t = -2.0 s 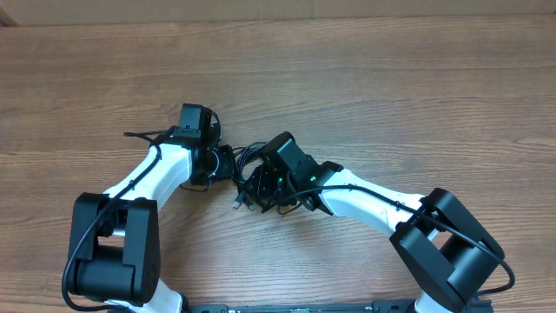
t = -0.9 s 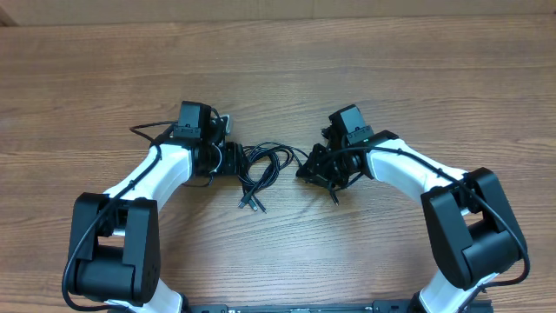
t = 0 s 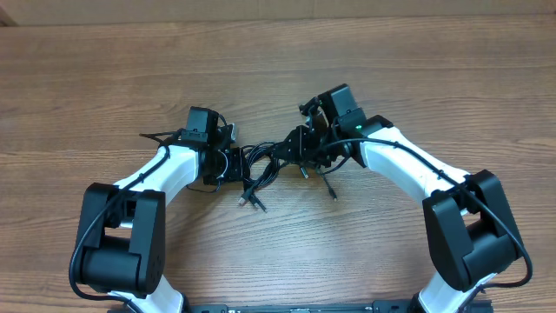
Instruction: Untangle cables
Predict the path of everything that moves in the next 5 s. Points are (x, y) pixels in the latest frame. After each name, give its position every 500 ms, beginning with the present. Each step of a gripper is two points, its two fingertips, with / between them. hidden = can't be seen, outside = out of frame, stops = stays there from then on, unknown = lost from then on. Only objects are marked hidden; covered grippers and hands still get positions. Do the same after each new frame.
tangled black cable bundle: (272, 168) (274, 168) (279, 171) (282, 172) (283, 174) (292, 175) (297, 175) (297, 174) (295, 169) (293, 164) (289, 160)
robot's left gripper: (245, 173)/(248, 173) (251, 168)/(251, 168) (263, 165)/(263, 165) (266, 166)/(266, 166) (267, 168)/(267, 168) (266, 167)/(273, 172) (261, 173)/(273, 178) (242, 172)/(258, 172) (236, 170)/(251, 169) (253, 170)/(263, 169) (257, 157)/(265, 152)
robot's right gripper: (276, 155)/(285, 159) (275, 158)/(283, 163) (268, 162)/(271, 165) (281, 161)/(283, 162) (285, 161)/(285, 161) (294, 158)/(294, 158) (296, 159)/(296, 160) (288, 157)/(294, 162) (289, 170)/(289, 170) (286, 155)/(286, 155) (274, 152)/(274, 152)

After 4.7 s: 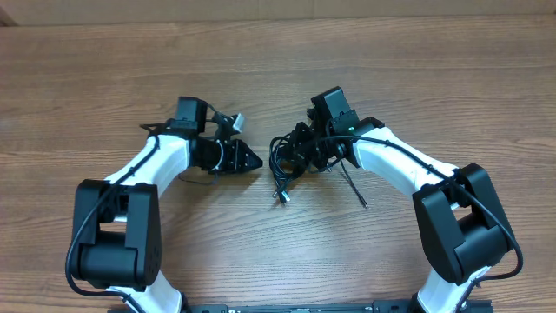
tangled black cable bundle: (292, 163) (287, 158) (286, 157) (287, 157) (284, 158) (281, 157) stops
robot's left gripper: (257, 164)/(261, 163) (260, 157)/(267, 152) (269, 158)/(271, 156) (270, 156)/(270, 156) (267, 161)/(267, 161) (259, 160)/(260, 160) stops
robot's right gripper: (281, 155)/(281, 155) (273, 152)/(273, 152) (273, 148)/(273, 148) (274, 147)/(274, 147) (276, 148)/(276, 148) (283, 145)/(283, 145) (314, 160)/(314, 160) (302, 159)/(310, 166) (274, 152)/(283, 159) (272, 152)/(279, 156) (284, 155)/(284, 155)

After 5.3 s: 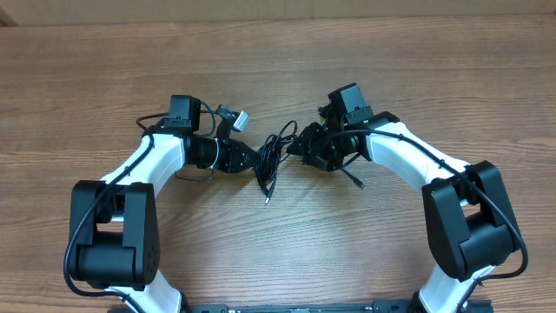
tangled black cable bundle: (281, 156) (281, 158) (287, 164) (289, 166) (287, 166) (284, 164) (272, 156) (267, 154) (266, 156) (265, 160) (266, 162)
robot's left gripper: (262, 160)/(262, 160) (264, 160)/(264, 160) (264, 162)/(264, 162) (264, 162)/(264, 162) (265, 162)/(265, 162) (261, 157)/(261, 157) (248, 147)/(248, 147) (248, 145)/(248, 145) (247, 146)/(247, 146) (229, 155)/(242, 151) (237, 161)/(249, 161)
robot's right gripper: (291, 152)/(302, 160) (288, 159)/(288, 159) (335, 172)/(335, 172) (337, 172)/(340, 173) (313, 159)/(323, 164) (284, 162)/(290, 164) (271, 150)/(279, 153) (256, 146)/(262, 148) (254, 152)/(258, 153) (263, 161)/(269, 163) (284, 167)/(291, 170)

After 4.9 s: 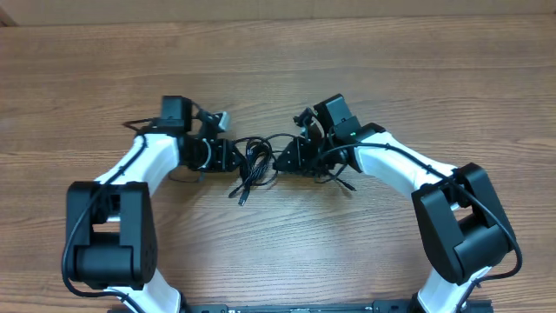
tangled black cable bundle: (265, 162) (269, 162) (271, 163) (271, 166) (268, 166) (264, 165) (256, 168) (257, 171) stops
robot's left gripper: (234, 162)/(245, 161) (247, 162)/(258, 162) (258, 163)/(258, 163) (260, 165)/(260, 165) (252, 163)/(252, 163) (242, 152)/(242, 152) (231, 163)/(234, 162) (235, 171)/(246, 170) (257, 167)/(268, 166) (257, 173)/(271, 175) (247, 169)/(263, 170)
robot's right gripper: (277, 167)/(283, 169) (291, 153)/(300, 155) (281, 168)/(296, 172) (273, 177)/(286, 181) (282, 183)/(282, 183) (281, 183)/(281, 183) (301, 194)/(301, 194) (292, 183)/(298, 185) (317, 174)/(323, 177) stops

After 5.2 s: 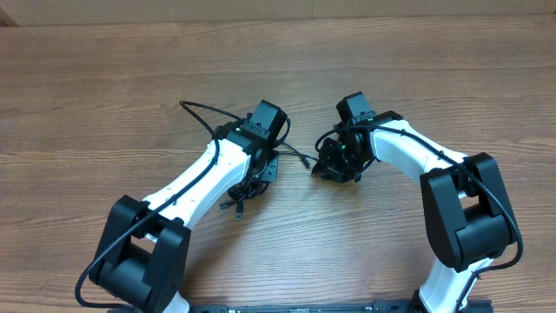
tangled black cable bundle: (258, 174) (255, 174) (254, 160) (264, 139) (264, 131) (259, 145) (261, 163) stops
robot's left gripper: (248, 171)/(263, 172) (254, 184)/(256, 184) (251, 165)/(251, 165) (259, 141)/(259, 141) (263, 123)/(263, 123) (244, 143)/(246, 141) (231, 163)/(245, 158) (227, 171)/(234, 168) (235, 168)/(239, 166) (244, 165)/(244, 164) (248, 168)/(249, 168)
robot's right gripper: (316, 173)/(323, 176) (316, 172)/(323, 176) (312, 172)/(319, 176) (290, 169)/(298, 174) (280, 161)/(285, 166) (281, 166)/(286, 171) (285, 168)/(295, 174) (268, 168)/(286, 175) (268, 171)/(278, 174) (272, 175)/(273, 175) (272, 176)/(272, 176)

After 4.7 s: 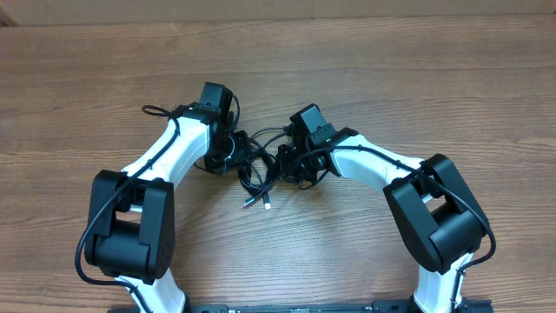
tangled black cable bundle: (261, 166) (264, 166) (267, 166) (265, 163) (271, 155) (274, 150) (276, 146) stops
robot's left gripper: (244, 164)/(245, 164) (249, 172)/(249, 172) (257, 184)/(262, 183) (251, 172)/(261, 170) (251, 171)/(260, 170) (252, 166)/(259, 165) (259, 164)/(271, 166) (256, 162)/(256, 162) (233, 158)/(239, 157) (222, 153)/(238, 148) (244, 154)/(253, 152)
robot's right gripper: (272, 176)/(273, 176) (269, 174)/(269, 174) (267, 163)/(267, 163) (266, 157)/(266, 157) (272, 151)/(272, 151) (283, 142)/(283, 142) stops

